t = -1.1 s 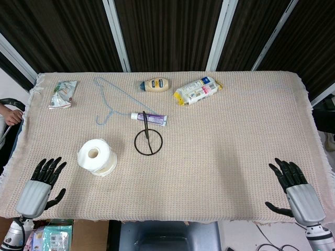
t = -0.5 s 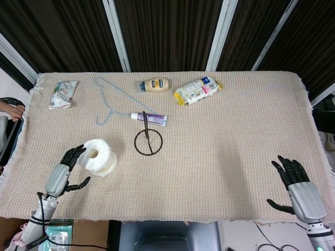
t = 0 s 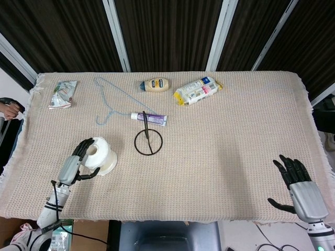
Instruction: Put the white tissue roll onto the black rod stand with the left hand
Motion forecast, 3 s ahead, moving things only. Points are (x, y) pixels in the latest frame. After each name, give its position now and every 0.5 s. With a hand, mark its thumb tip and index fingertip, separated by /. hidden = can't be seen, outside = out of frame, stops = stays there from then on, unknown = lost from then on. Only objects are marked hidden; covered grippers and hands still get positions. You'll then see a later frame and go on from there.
white tissue roll: (99, 156) (99, 148) (111, 124) (136, 106) (143, 109) (144, 111) (145, 127)
left robot hand: (99, 168)/(94, 141) (99, 158)/(94, 134) (111, 137)/(106, 111) (137, 121)/(132, 92) (144, 122)/(141, 94) (146, 124)/(142, 93) (143, 127)/(139, 93)
right robot hand: (268, 199)/(273, 161) (268, 201)/(273, 162) (269, 201)/(275, 162) (272, 199)/(279, 160) (274, 199)/(282, 159) stops

